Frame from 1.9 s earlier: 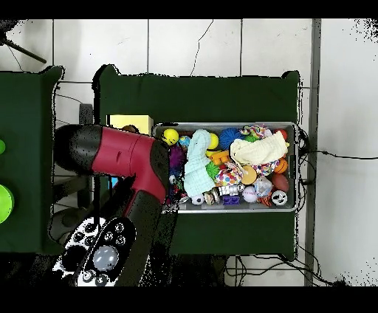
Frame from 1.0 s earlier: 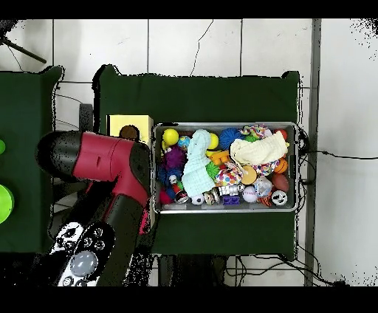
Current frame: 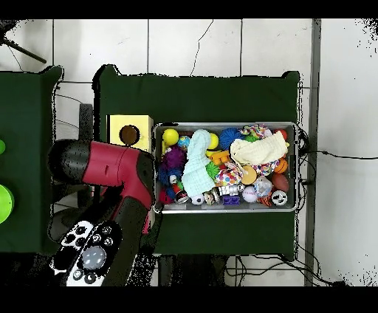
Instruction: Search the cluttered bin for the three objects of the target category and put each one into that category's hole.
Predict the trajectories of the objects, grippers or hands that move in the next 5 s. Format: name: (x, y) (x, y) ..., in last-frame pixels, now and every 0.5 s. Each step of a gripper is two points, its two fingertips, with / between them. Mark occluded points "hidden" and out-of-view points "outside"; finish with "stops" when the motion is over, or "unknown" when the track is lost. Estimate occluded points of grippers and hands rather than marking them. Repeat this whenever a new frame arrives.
gripper: (133, 167)/(135, 171) (136, 174)/(138, 178) (132, 178)/(133, 182) (126, 174)/(128, 178) (123, 171)/(123, 171) (123, 171)/(123, 171) (123, 171)/(123, 171) (128, 176)/(128, 176) (157, 175)/(157, 175) (193, 177)/(193, 177) (216, 179)/(216, 179)

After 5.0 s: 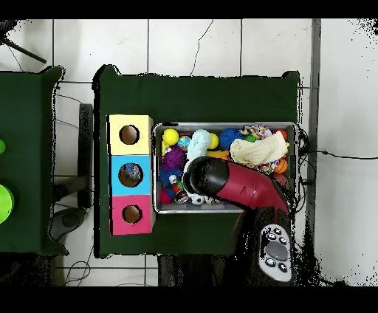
gripper: (218, 180)/(218, 180) (228, 185)/(228, 185) (228, 185)/(228, 185) (230, 180)/(230, 180) (238, 181)/(238, 181) (245, 181)/(245, 181) (251, 182)/(251, 182) (255, 181)/(255, 181) (258, 182)/(258, 182) (261, 185)/(261, 185) (265, 185)/(265, 185)

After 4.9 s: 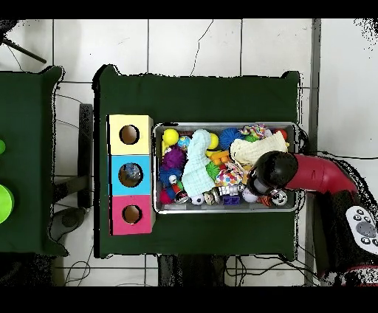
gripper: (263, 185)/(263, 185) (266, 186)/(266, 186) (266, 186)/(266, 186) (267, 184)/(268, 184) (262, 178)/(272, 186) (258, 177)/(268, 184) (253, 176)/(262, 183) (250, 173)/(259, 180) (253, 169)/(262, 176) (264, 163)/(274, 169) (268, 161)/(279, 168)

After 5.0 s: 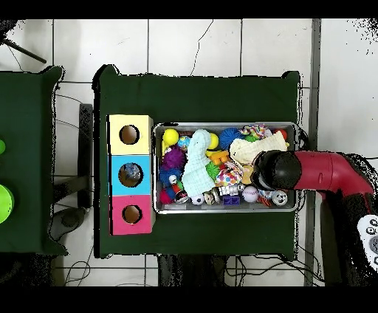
gripper: (268, 162)/(278, 169) (259, 172)/(269, 179) (254, 177)/(264, 183) (251, 179)/(261, 186) (256, 179)/(266, 185) (261, 177)/(271, 184) (262, 176)/(272, 182) (262, 179)/(272, 185) stops

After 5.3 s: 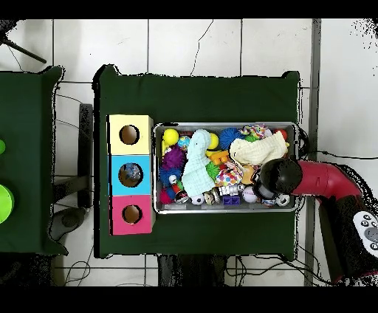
gripper: (260, 181)/(270, 187) (260, 182)/(270, 188) (260, 182)/(269, 188) (258, 179)/(268, 185) (261, 180)/(261, 180) (258, 185)/(258, 185) (262, 184)/(262, 184) (261, 182)/(272, 188) (261, 184)/(272, 191) (264, 188)/(274, 195) (260, 193)/(270, 200)

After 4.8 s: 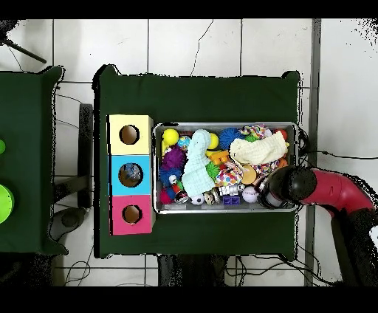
gripper: (262, 191)/(271, 198) (261, 194)/(270, 201) (261, 193)/(271, 200) (265, 195)/(265, 195) (263, 194)/(263, 194) (261, 189)/(261, 189) (254, 168)/(254, 168) (251, 157)/(251, 157) (248, 156)/(248, 156) (249, 156)/(249, 156) (255, 165)/(255, 165)

